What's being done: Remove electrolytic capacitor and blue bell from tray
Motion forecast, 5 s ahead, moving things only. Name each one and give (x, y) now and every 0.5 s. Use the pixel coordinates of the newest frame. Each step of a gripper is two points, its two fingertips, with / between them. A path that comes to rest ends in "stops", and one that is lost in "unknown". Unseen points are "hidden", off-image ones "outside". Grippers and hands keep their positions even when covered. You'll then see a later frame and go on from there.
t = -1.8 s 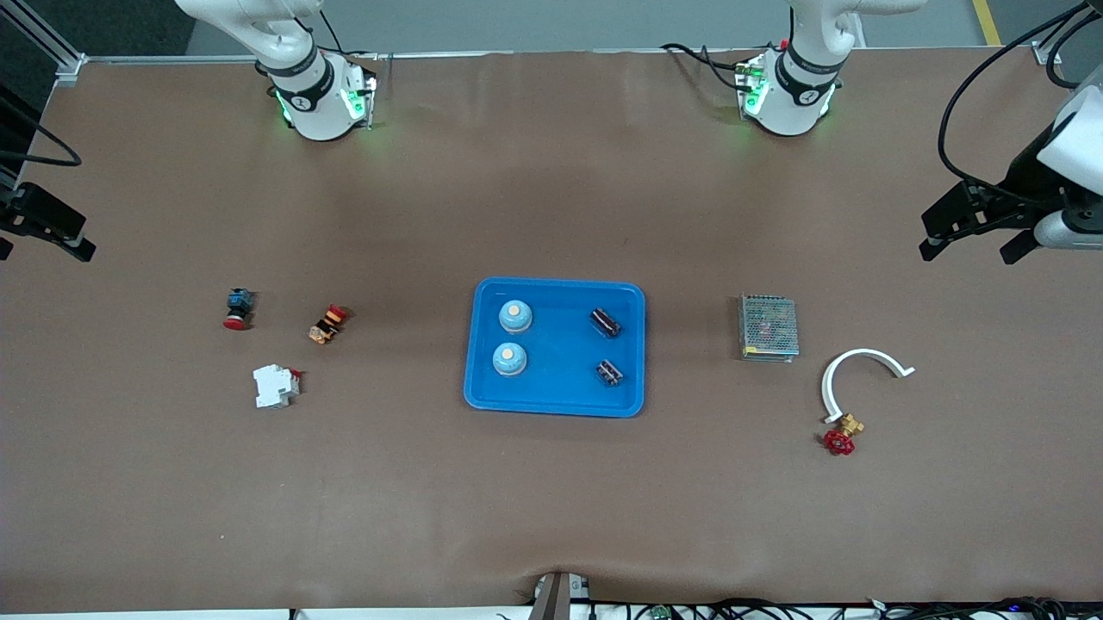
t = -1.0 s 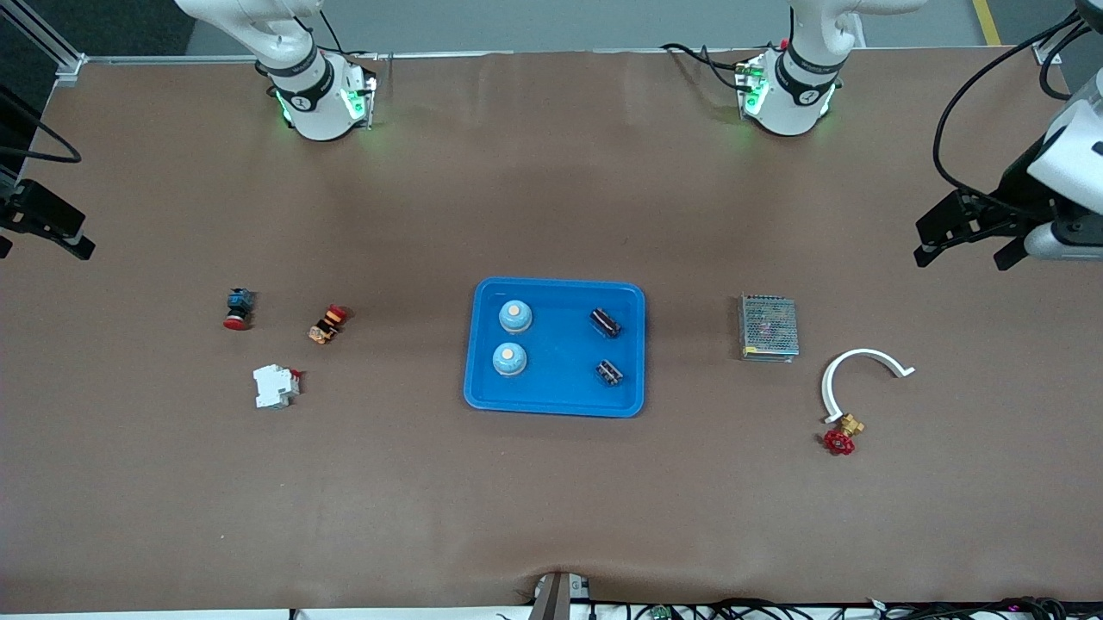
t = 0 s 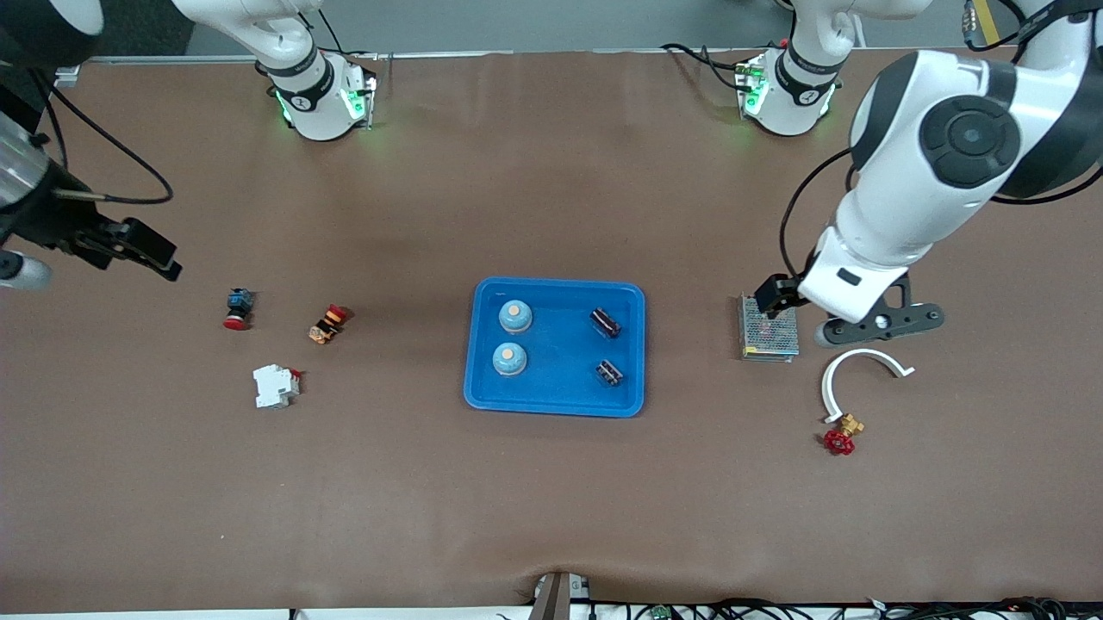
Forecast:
light blue bell: (515, 315) (515, 315) (515, 315) (515, 315) (515, 315) (515, 315) (515, 315) (515, 315) (515, 315) (514, 318) (494, 328)
robot's left gripper: (770, 313)/(833, 303) (722, 326)/(780, 314) (675, 344)/(726, 325) (635, 352)/(680, 326) (591, 349)/(630, 321) (581, 341)/(616, 310) (582, 338)/(614, 307) (585, 341)/(616, 311) (584, 341)/(615, 311) (587, 339)/(618, 310) (589, 336)/(610, 317)
robot's right gripper: (112, 265)/(176, 275) (198, 318)/(255, 327) (348, 327)/(398, 338) (446, 305)/(493, 315) (483, 299)/(527, 310) (492, 306)/(535, 317) (494, 311)/(536, 321) (497, 311)/(539, 321) (502, 314)/(533, 321) (505, 316)/(533, 322) (489, 317)/(521, 324)

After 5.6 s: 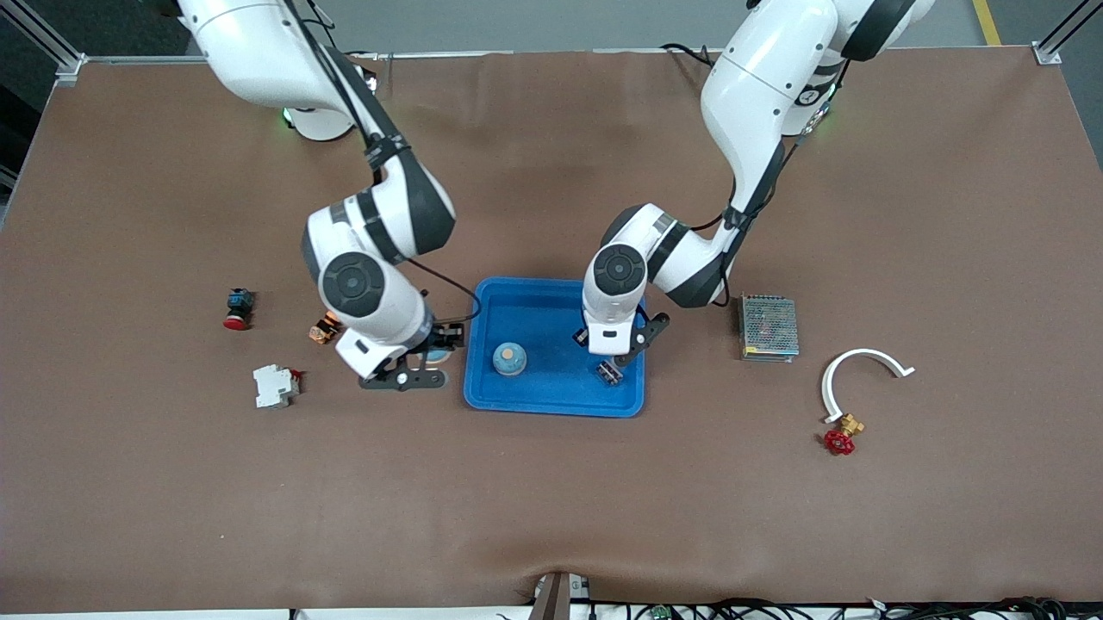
light blue bell: (434, 350) (389, 365) (349, 380) (336, 384) (327, 385) (324, 384) (326, 384) (328, 381) stops
black electrolytic capacitor: hidden hidden (671, 364) (794, 375) (897, 387) (908, 405) (912, 416) (895, 421) (884, 419) stops
robot's left gripper: (593, 334)/(604, 323) (599, 345)/(611, 334) (675, 365)/(690, 354) (792, 382)/(811, 373) (895, 391)/(915, 386) (897, 412)/(916, 409) (905, 422)/(923, 419) (889, 428)/(907, 425) (878, 422)/(894, 419) stops
robot's right gripper: (415, 346)/(449, 345) (360, 370)/(394, 364) (332, 383)/(364, 374) (318, 391)/(349, 381) (310, 389)/(340, 380) (307, 387)/(338, 380) (310, 386)/(340, 379) (313, 384)/(342, 378) (310, 380)/(351, 372) (297, 379)/(342, 369) (344, 362)/(392, 360)

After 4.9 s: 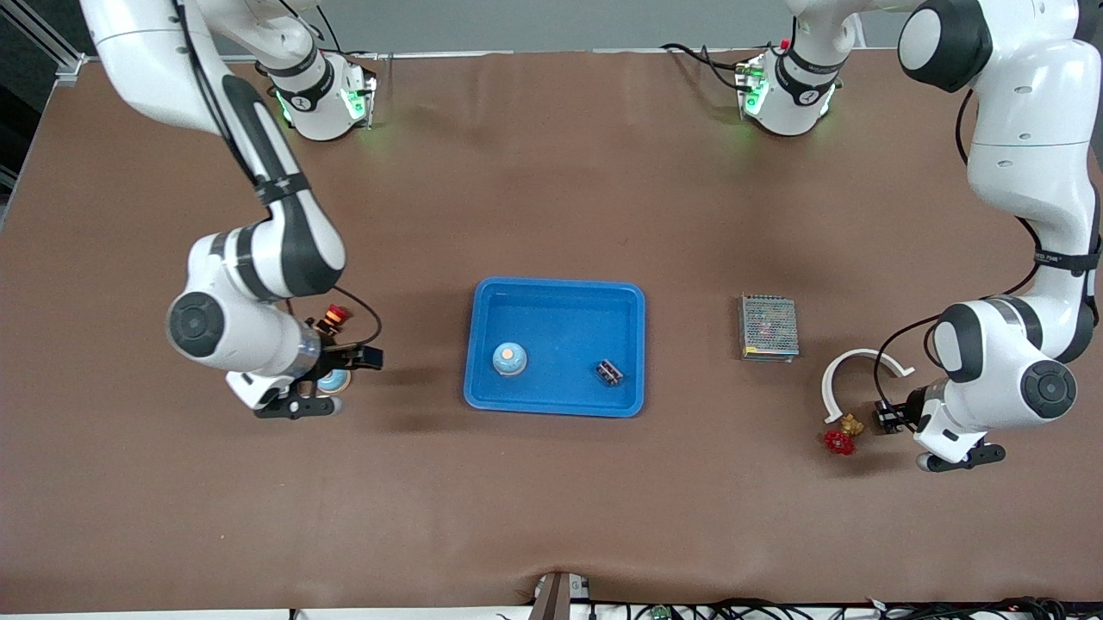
robot's left gripper: (877, 419)/(894, 416) (873, 423)/(902, 417) (894, 421)/(941, 410) (875, 403)/(924, 385) (790, 397)/(836, 369) (712, 402)/(753, 369) (638, 408)/(674, 375) (610, 407)/(645, 374) (595, 404)/(628, 372) (583, 400)/(615, 369) (585, 398)/(617, 368)
robot's right gripper: (328, 368)/(375, 364) (402, 342)/(449, 347) (449, 333)/(494, 343) (477, 329)/(519, 341) (481, 340)/(522, 354) (485, 348)/(525, 364) (488, 351)/(528, 367) (492, 350)/(531, 366) (494, 350)/(534, 366) (497, 355)/(526, 365) (488, 355)/(517, 367)

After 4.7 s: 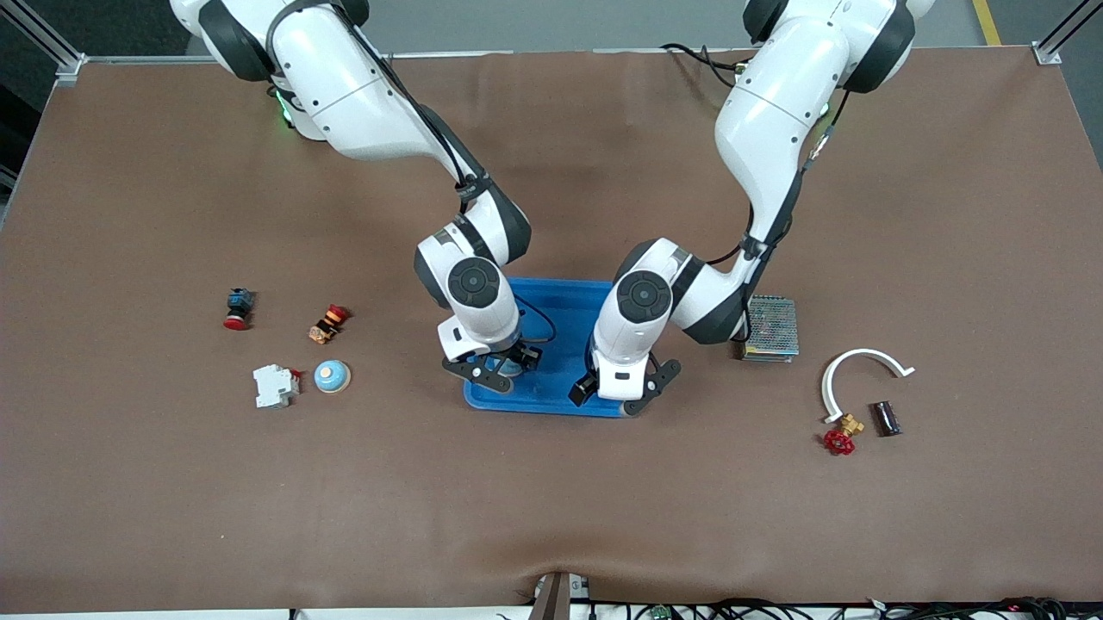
light blue bell: (505, 362) (490, 371) (408, 390) (330, 402) (278, 400) (240, 396) (219, 384) stops
black electrolytic capacitor: hidden hidden hidden (595, 385) (595, 386) (601, 386) (678, 397) (804, 395) (846, 356) (826, 325) (850, 321)
robot's left gripper: (582, 398)/(614, 368) (587, 397)/(619, 368) (590, 398)/(622, 368) (596, 393)/(613, 377) (596, 392)/(607, 381) (603, 388)/(615, 376) (681, 397)/(695, 385) (802, 398)/(819, 390) (841, 367)/(859, 363) (820, 336)/(836, 333) (845, 331)/(861, 328)
robot's right gripper: (496, 354)/(525, 365) (478, 361)/(508, 372) (393, 385)/(427, 388) (313, 405)/(348, 400) (253, 402)/(284, 392) (224, 400)/(254, 388) (203, 387)/(232, 373) (199, 388)/(228, 374) (202, 389)/(232, 374) (190, 397)/(232, 377) (194, 405)/(242, 389)

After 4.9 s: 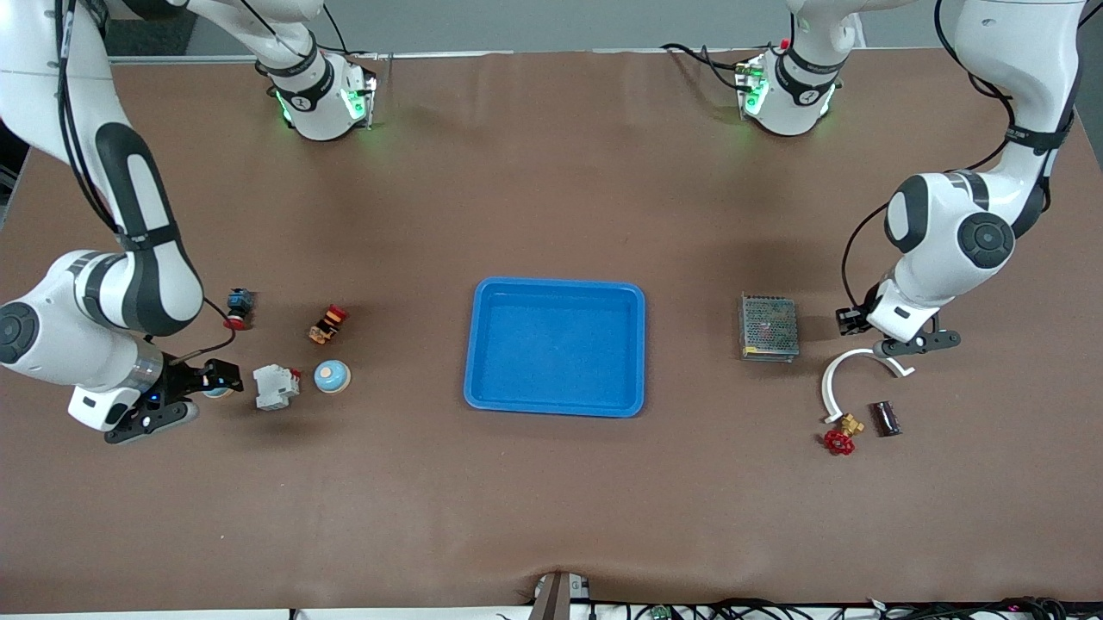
robot's left gripper: (843, 331)/(859, 329) (845, 335)/(861, 332) (848, 336)/(863, 333) (845, 343)/(881, 336) (868, 346)/(914, 338) (916, 322)/(970, 315) (926, 313)/(985, 310) (900, 305)/(965, 302) (911, 308)/(976, 303) (920, 311)/(988, 305) (929, 292)/(1001, 286)
robot's right gripper: (191, 404)/(238, 387) (196, 397)/(247, 388) (189, 365)/(245, 361) (113, 333)/(175, 329) (48, 281)/(118, 277) (42, 254)/(116, 252) (21, 236)/(99, 234) (23, 241)/(101, 239) (37, 239)/(115, 237) stops

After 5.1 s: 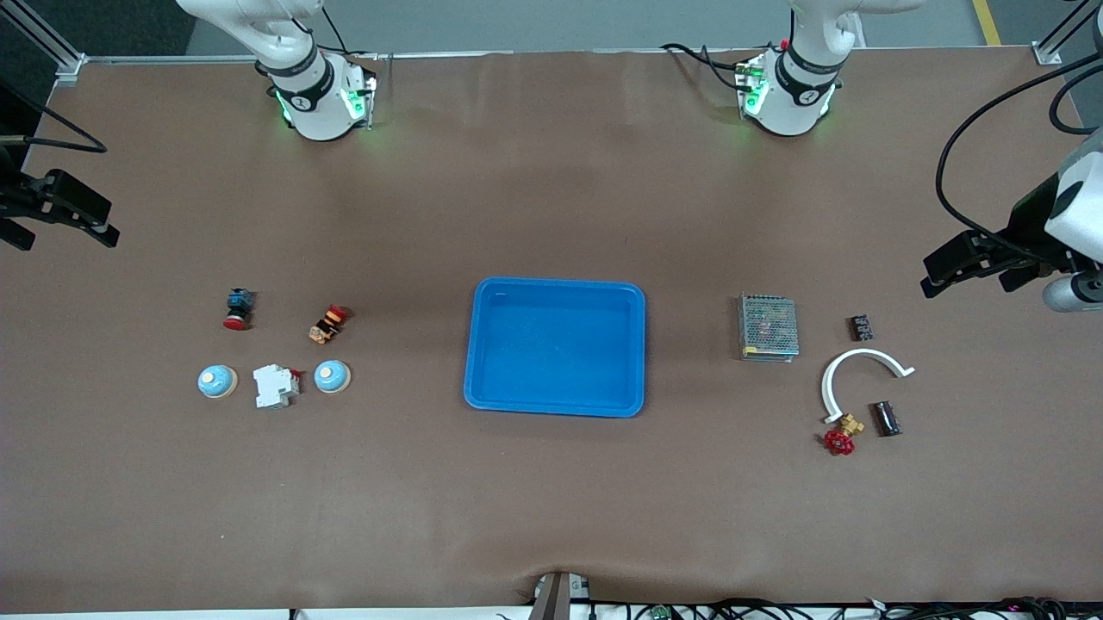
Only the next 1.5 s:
robot's left gripper: (927, 292)/(999, 286) (920, 281)/(990, 276) (904, 275)/(975, 271) (907, 272)/(981, 274)

